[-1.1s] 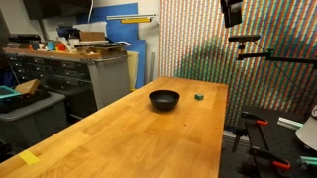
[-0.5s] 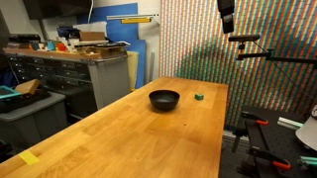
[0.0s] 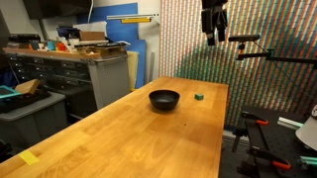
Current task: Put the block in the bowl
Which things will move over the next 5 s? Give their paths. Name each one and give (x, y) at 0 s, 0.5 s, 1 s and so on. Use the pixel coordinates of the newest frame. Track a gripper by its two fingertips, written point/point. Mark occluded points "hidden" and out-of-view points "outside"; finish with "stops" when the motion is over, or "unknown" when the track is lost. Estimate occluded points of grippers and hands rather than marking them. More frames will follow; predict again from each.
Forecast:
green block: (199, 97) (199, 97) (199, 97) (199, 97) (199, 97) (199, 97) (199, 97) (199, 97) (199, 95) (193, 89) (185, 80)
gripper: (221, 41)/(212, 46) (217, 49)/(204, 53) (218, 62)/(205, 65) (215, 74)/(202, 76) (212, 81)/(201, 84) (208, 87)/(198, 90) (206, 92)/(197, 95) (202, 95)/(196, 98) (200, 96)/(196, 97) (197, 87)/(193, 89) (188, 76)/(184, 78)

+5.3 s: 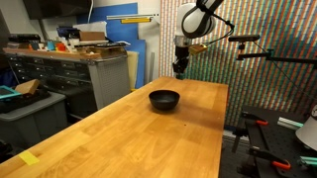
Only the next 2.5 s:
green block: (180, 76) (172, 85) (170, 95) (167, 101) stops
gripper: (181, 76)/(178, 78) (172, 84)/(169, 87) (170, 94)/(167, 97) (168, 95)/(162, 100) (164, 78)/(157, 83) (171, 58)/(165, 61)

